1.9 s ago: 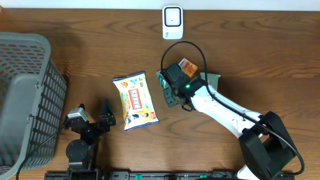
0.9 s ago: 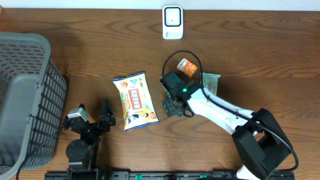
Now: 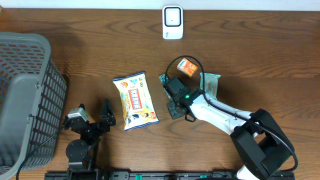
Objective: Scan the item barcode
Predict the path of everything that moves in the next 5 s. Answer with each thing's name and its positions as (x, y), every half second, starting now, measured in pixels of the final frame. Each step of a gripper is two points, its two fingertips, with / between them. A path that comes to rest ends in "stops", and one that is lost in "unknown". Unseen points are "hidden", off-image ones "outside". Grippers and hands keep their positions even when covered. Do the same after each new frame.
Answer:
blue mouthwash bottle: (173, 96) (173, 96) (173, 97) (173, 97) (173, 97) (167, 89) (164, 80) (160, 82) (166, 62) (176, 30) (168, 25)
robot's right gripper: (175, 109)/(180, 107) (174, 110)/(180, 107) (164, 106)/(185, 96) (170, 112)/(185, 104) (174, 109)/(178, 106) (169, 105)/(175, 102) (161, 80)/(166, 78) (159, 99)/(159, 95) (164, 74)/(169, 71) (166, 36)/(170, 35) (158, 34)/(161, 35)

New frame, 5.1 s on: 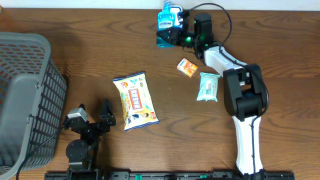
blue mouthwash bottle: (166, 25) (168, 19) (183, 24) (244, 54) (305, 83) hidden (318, 95) (315, 88) stops
robot's right gripper: (158, 31)/(161, 32) (160, 27)/(163, 28) (177, 30)/(182, 31) (274, 33)/(283, 35) (318, 87)/outside outside outside (296, 45)/(306, 65) (181, 69)/(198, 71) (191, 80)/(206, 79) (195, 89)/(208, 87)

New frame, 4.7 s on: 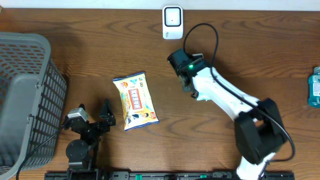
mint green wipes pack: (209, 87) (208, 87) (207, 87) (196, 86) (169, 85) (160, 73) (154, 76) (150, 84) (143, 97) (142, 109) (165, 89)
robot's right gripper: (193, 83)/(208, 82) (197, 90)/(209, 88) (209, 87)/(209, 87) (182, 85)/(182, 85) (166, 83)/(166, 83) (159, 73)/(159, 73) (153, 78)/(153, 78) (151, 85)/(151, 85) (144, 98)/(144, 98) (141, 110)/(141, 110) (163, 89)/(163, 89)

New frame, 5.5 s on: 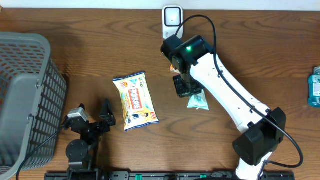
mint green wipes pack: (197, 96) (193, 69) (185, 40) (179, 20) (182, 17) hidden (285, 52) (291, 70) (297, 88) (294, 86) (294, 86)
robot's right gripper: (192, 92)/(192, 92) (189, 58)/(189, 58) (184, 39)/(184, 39) (178, 25)/(178, 25) (179, 21)/(179, 21) (187, 43)/(187, 43) (274, 37)/(274, 37) (295, 69)/(295, 69) (296, 67)/outside (224, 51)/(244, 63) (173, 60)/(186, 65)

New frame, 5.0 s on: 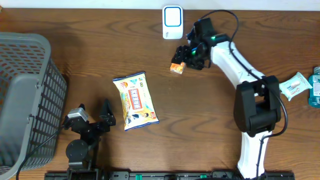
small orange packet: (178, 64) (178, 64) (177, 65) (177, 68) (177, 71) (179, 77) (183, 87) (191, 98) (203, 66) hidden hidden
robot's right gripper: (173, 60)/(186, 65) (176, 59)/(186, 63) (179, 65)/(179, 65) (172, 58)/(172, 58) (173, 64)/(173, 64) (186, 78)/(186, 78) (183, 86)/(183, 86) (189, 96)/(189, 96) (203, 68)/(203, 68) (198, 35)/(198, 35) (186, 12)/(186, 12)

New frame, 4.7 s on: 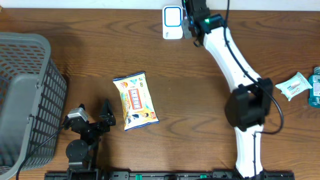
small orange packet: hidden hidden hidden hidden (280, 70) (280, 79) (274, 80) hidden (274, 80) stops
robot's right gripper: (194, 21)/(194, 21) (178, 14)/(178, 14) (184, 26)/(184, 26) (252, 36)/(252, 36) (283, 66)/(283, 66) (285, 73)/(291, 84) (278, 53)/(289, 73) (166, 54)/(184, 57) (124, 92)/(144, 81) (132, 110)/(152, 100) (132, 109)/(154, 102)

